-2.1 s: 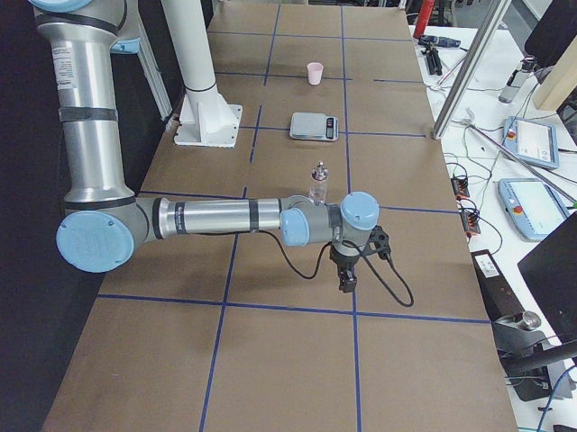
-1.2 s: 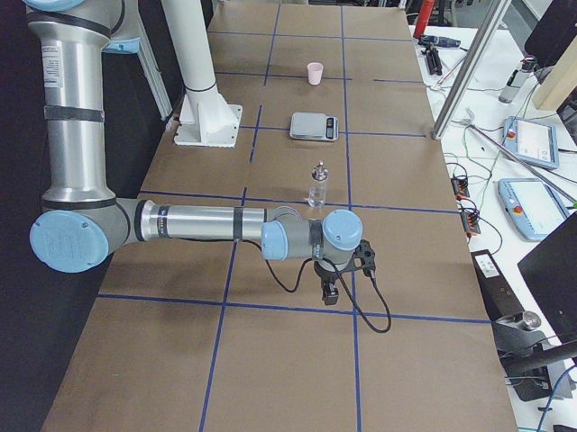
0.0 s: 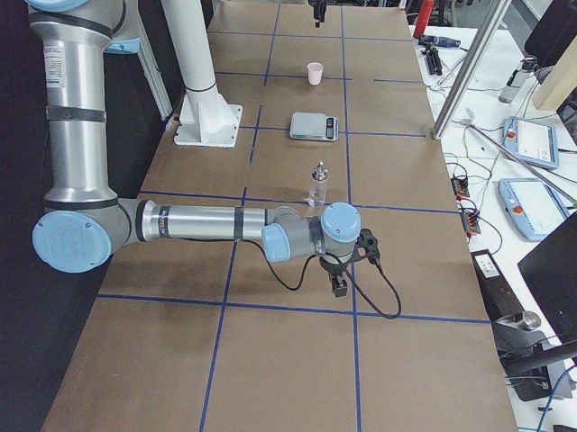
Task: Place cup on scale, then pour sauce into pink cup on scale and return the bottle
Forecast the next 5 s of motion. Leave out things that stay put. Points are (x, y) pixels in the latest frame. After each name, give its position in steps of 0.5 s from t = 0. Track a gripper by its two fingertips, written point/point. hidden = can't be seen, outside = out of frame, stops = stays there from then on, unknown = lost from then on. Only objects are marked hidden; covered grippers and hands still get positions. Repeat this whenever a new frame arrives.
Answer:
pink cup: (315, 74) (315, 74) (315, 74) (315, 74) (316, 74) (314, 80) (306, 100) (304, 110) (305, 114) stops
robot's left gripper: (322, 22)/(317, 27) (313, 46)/(310, 51) (311, 58)/(310, 64) (314, 62)/(313, 68) (314, 67)/(314, 68) (314, 74)/(314, 75) (302, 95)/(302, 95) (303, 106)/(304, 107) (304, 106)/(304, 107) (304, 107)/(304, 107) (306, 98)/(308, 104)
robot's right gripper: (327, 261)/(336, 290) (328, 260)/(337, 289) (327, 260)/(337, 289) (327, 260)/(337, 289) (327, 258)/(337, 286) (327, 252)/(337, 280) (328, 242)/(339, 270) stops

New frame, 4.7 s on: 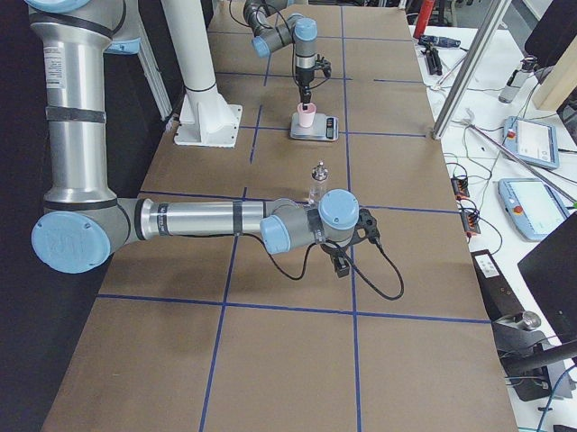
robot's left gripper: (304, 105)/(305, 109) (309, 85)/(312, 90) (315, 72)/(317, 77) (318, 74)/(320, 79) stops
robot's right gripper: (327, 241)/(338, 269) (324, 236)/(337, 262) (304, 209)/(313, 233) (289, 187)/(295, 209) (295, 182)/(300, 203) (300, 184)/(304, 203) (304, 179)/(309, 199) (305, 181)/(311, 199) (311, 182)/(317, 200) (318, 178)/(323, 196) (321, 184)/(325, 202)

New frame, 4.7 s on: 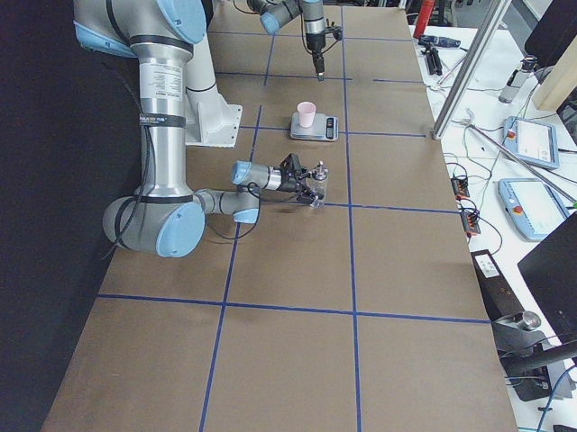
clear glass sauce bottle with metal spout: (318, 186) (319, 187) (319, 188) (320, 189) (322, 166) (325, 141) (325, 125) (321, 118) stops
robot's left gripper: (319, 75)/(321, 80) (319, 75)/(321, 80) (319, 75)/(321, 80) (319, 75)/(321, 80) (318, 74)/(321, 79) (319, 69)/(321, 73) (324, 58)/(325, 62) (328, 48)/(329, 53) (330, 41)/(329, 46) stops
robot's right gripper: (319, 179)/(324, 197) (321, 186)/(325, 204) (321, 186)/(325, 204) (324, 190)/(326, 202) (324, 176)/(328, 187) (326, 149)/(331, 157) (327, 131)/(331, 135) (323, 127)/(327, 128) (324, 126)/(329, 121) (324, 128)/(329, 119) (324, 132)/(329, 122)

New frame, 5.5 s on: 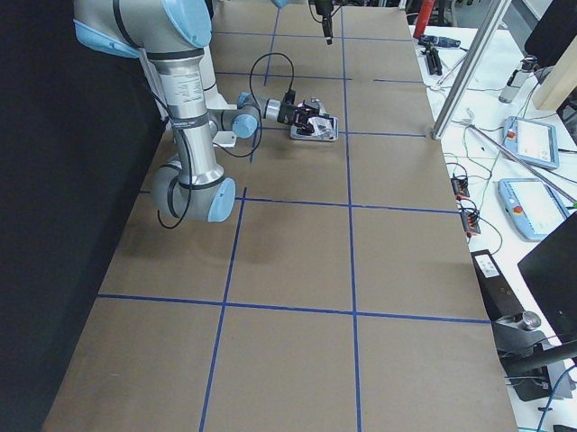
robot's right gripper: (326, 131)/(330, 119) (327, 130)/(330, 116) (327, 129)/(331, 114) (328, 127)/(331, 111) (329, 122)/(331, 106) (328, 121)/(331, 105) (329, 121)/(331, 105) (329, 120)/(331, 103) stops

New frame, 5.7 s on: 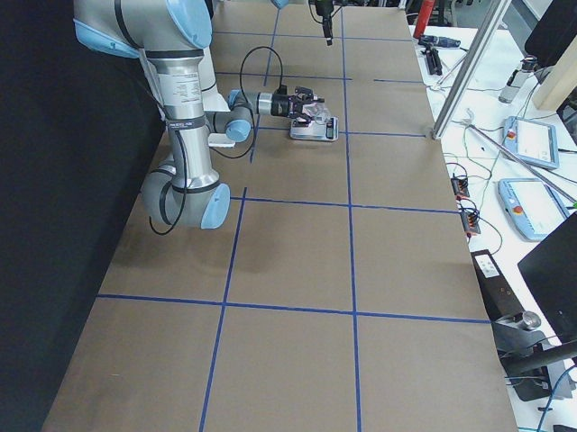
clear glass sauce bottle with metal spout: (317, 111) (315, 111) (313, 115) (312, 125) (311, 136) (311, 148) (311, 162) (311, 176) (311, 178) stops
robot's right gripper: (323, 119)/(325, 103) (322, 121)/(325, 106) (319, 125)/(323, 117) (316, 129)/(320, 130) (315, 139)/(317, 145) (318, 150)/(318, 161) (319, 165)/(317, 178) (319, 177)/(317, 189) (319, 179)/(317, 192) stops

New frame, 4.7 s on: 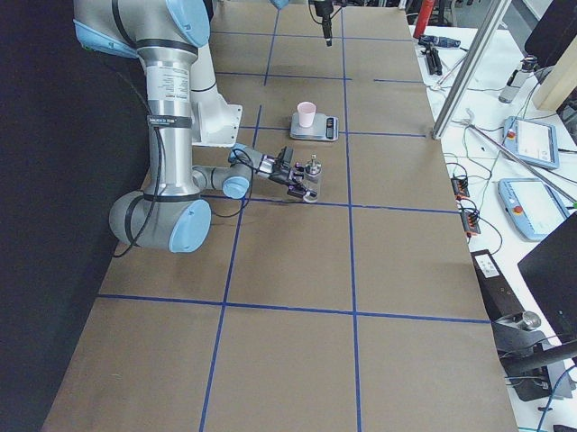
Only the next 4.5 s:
robot's right gripper: (319, 183)/(317, 195) (318, 184)/(316, 197) (317, 181)/(314, 198) (314, 179)/(311, 196) (302, 181)/(300, 198) (289, 188)/(287, 206) (283, 199)/(283, 218) (282, 203)/(282, 222) (284, 210)/(284, 229) (288, 217)/(288, 236)

